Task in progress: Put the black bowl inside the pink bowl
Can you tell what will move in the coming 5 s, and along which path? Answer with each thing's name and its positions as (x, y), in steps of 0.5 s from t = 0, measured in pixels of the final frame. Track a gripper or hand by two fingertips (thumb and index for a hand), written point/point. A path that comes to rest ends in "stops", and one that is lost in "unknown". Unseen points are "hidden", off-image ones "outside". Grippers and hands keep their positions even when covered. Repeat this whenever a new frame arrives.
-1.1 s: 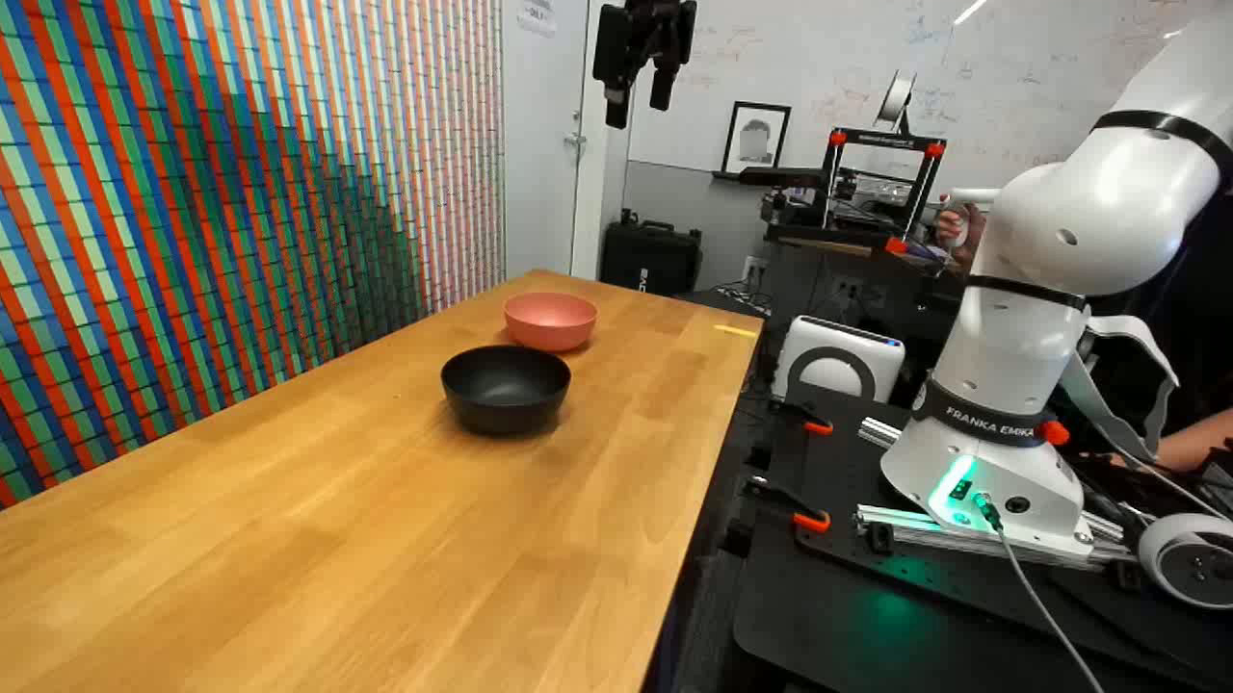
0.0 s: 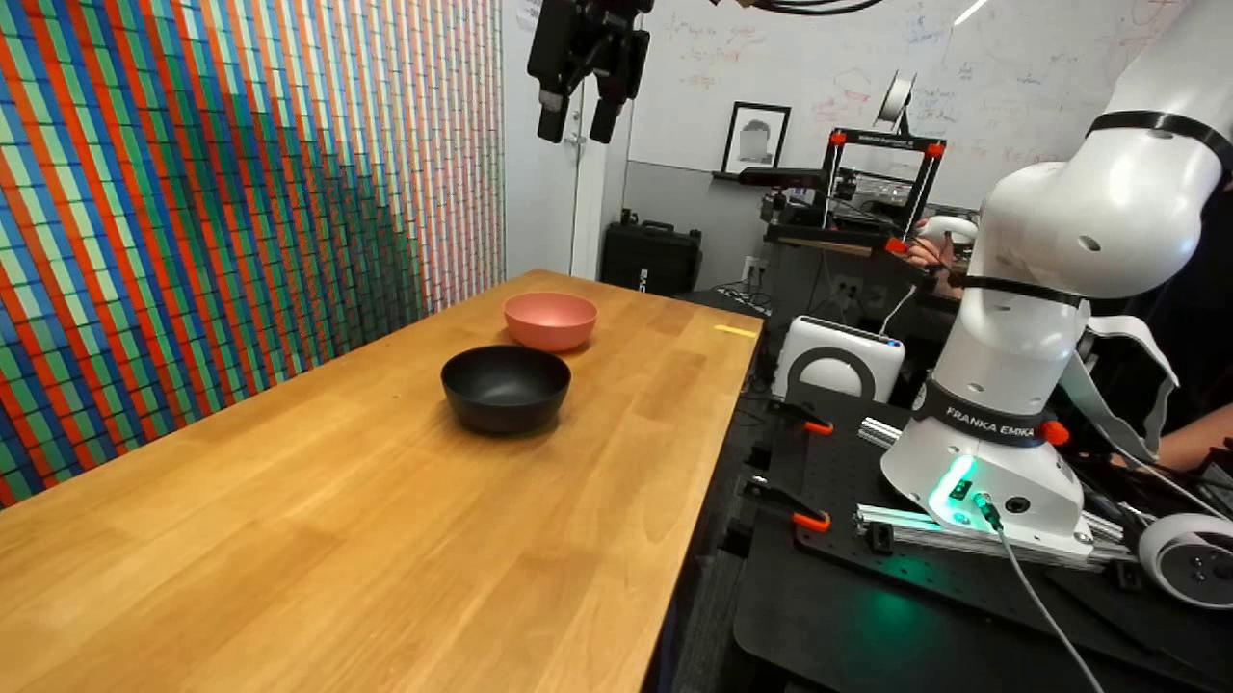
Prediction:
black bowl: (505, 389) (505, 389) (505, 389) (505, 389) (505, 389) (506, 389) (519, 389) (524, 372) (521, 316) (527, 283) (535, 295)
hand on the left: (929, 239)/(909, 243) (893, 276)/(876, 283) (850, 287)/(830, 289) (819, 294)/(800, 289) (817, 307)/(799, 301) (818, 316)/(801, 312) (817, 311)/(799, 307) (811, 277)/(794, 272) (810, 248)/(794, 245) stops
gripper: (597, 139)/(551, 139) (562, 219)/(519, 230) (544, 293)/(510, 325) (520, 332)/(481, 369) (500, 363)/(458, 400) (492, 403)/(470, 424) (487, 418)/(486, 420) (494, 406)/(492, 407) (468, 321)/(466, 322) (498, 281)/(495, 282) (516, 291)/(514, 292)

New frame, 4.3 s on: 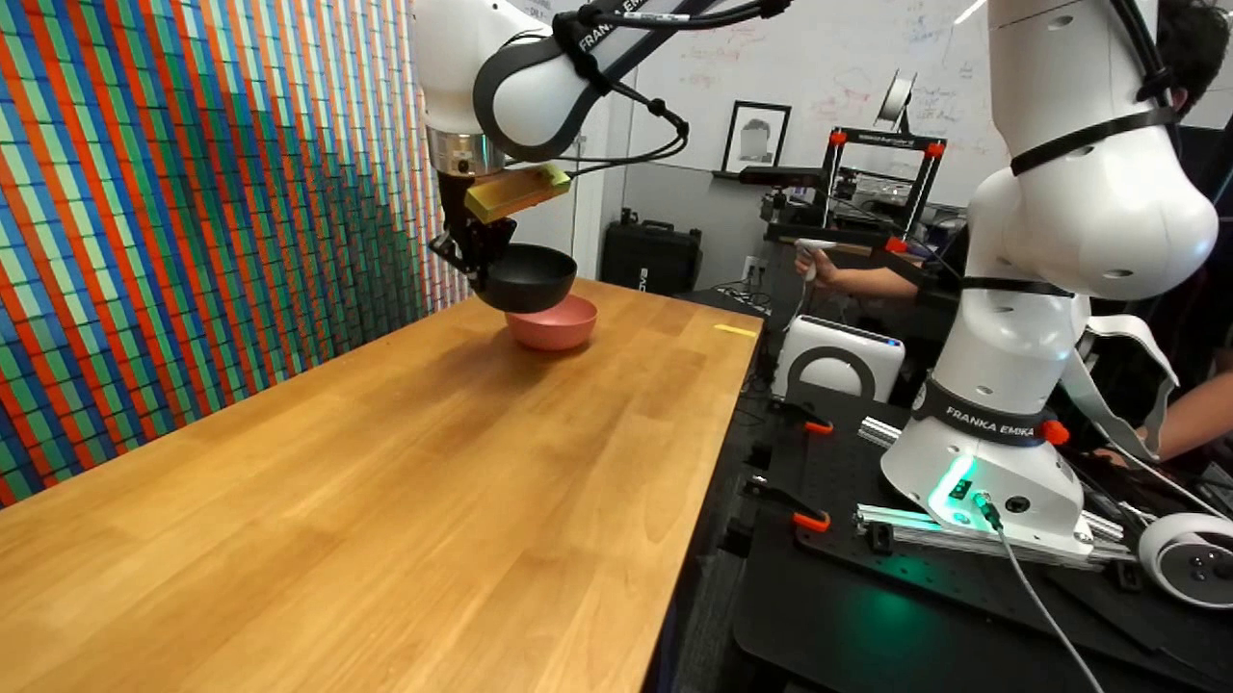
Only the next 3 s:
black bowl: (524, 277) (531, 290) (538, 302) (545, 314) stops
hand on the left: (813, 248)/(798, 246) (809, 250)/(793, 246) (805, 252)/(788, 246) (802, 253)/(785, 245) (813, 230)/(795, 225) (823, 208)/(806, 206) (832, 189)/(815, 189)
gripper: (480, 288)/(478, 290) (513, 287)/(511, 288) (512, 294)/(510, 295) (514, 296)/(500, 303) (509, 272)/(469, 288) (489, 239)/(440, 254) (499, 193)/(455, 204)

